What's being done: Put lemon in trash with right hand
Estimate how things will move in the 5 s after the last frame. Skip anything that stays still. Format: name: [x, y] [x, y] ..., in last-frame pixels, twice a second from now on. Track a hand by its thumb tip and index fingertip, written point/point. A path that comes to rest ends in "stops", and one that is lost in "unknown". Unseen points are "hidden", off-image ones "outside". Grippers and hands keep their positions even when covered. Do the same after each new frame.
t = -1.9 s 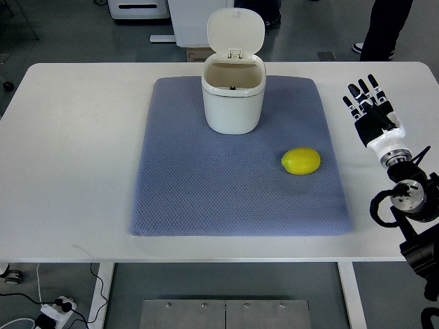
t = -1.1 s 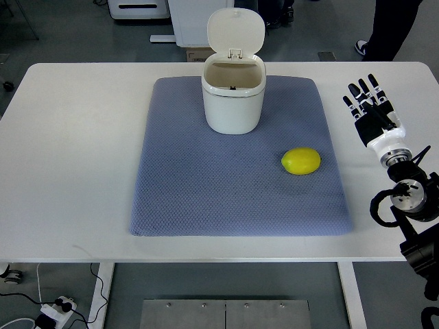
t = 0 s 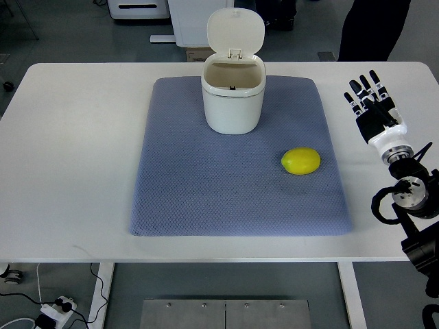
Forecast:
black and white robot hand: [352, 82]/[372, 71] [355, 76]/[375, 64] [359, 71]/[379, 58] [359, 75]/[382, 57] [359, 70]/[379, 40] [352, 83]/[358, 41] [345, 83]/[341, 30] [340, 99]/[324, 44] [328, 120]/[304, 69] [321, 138]/[292, 91] [320, 144]/[290, 98]

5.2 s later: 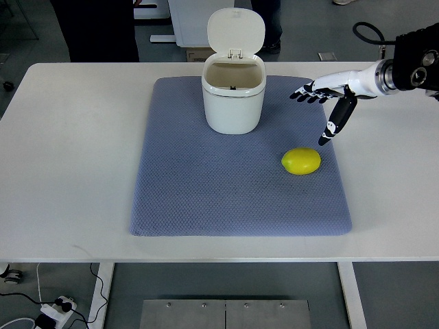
yellow lemon: [301, 161] [301, 161] [301, 161] [301, 161] [301, 161] [301, 161] [301, 161] [300, 160] [297, 151] [317, 113] [311, 70]
black and white robot hand: [320, 143]/[291, 97] [320, 152]/[292, 106] [320, 170]/[292, 123] [313, 174]/[284, 130] [304, 178]/[276, 142] [301, 178]/[277, 151] [310, 177]/[286, 152] [308, 173]/[288, 150] [304, 164]/[286, 140] [321, 127]/[306, 102] [314, 86]/[302, 56]

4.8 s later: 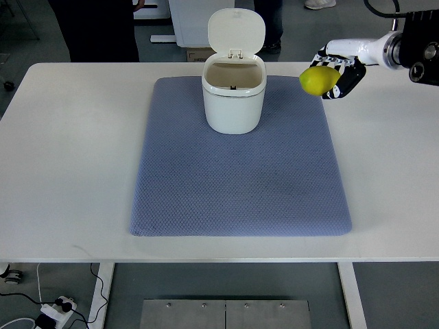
yellow lemon: [320, 81] [295, 51] [273, 45] [252, 51] [232, 57] [228, 59] [230, 61] hidden hidden hidden hidden
black and white robot hand: [324, 97]/[310, 68] [296, 69]/[288, 36] [273, 63]/[267, 29] [252, 68]/[247, 35] [232, 74]/[227, 42] [227, 75]/[223, 44] [230, 78]/[225, 46] [232, 81]/[224, 54] [250, 75]/[243, 47] [275, 66]/[271, 32] [300, 56]/[298, 17]

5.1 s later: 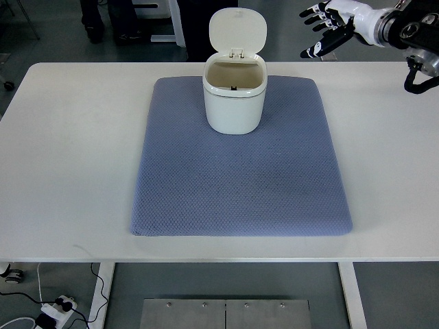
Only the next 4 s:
black and white robot hand: [303, 55]/[301, 15] [311, 53]/[325, 6] [312, 43]/[335, 6] [312, 49]/[335, 21] [312, 60]/[331, 39] [309, 72]/[323, 57] [345, 66]/[355, 57] [344, 75]/[357, 65] [333, 89]/[351, 75]

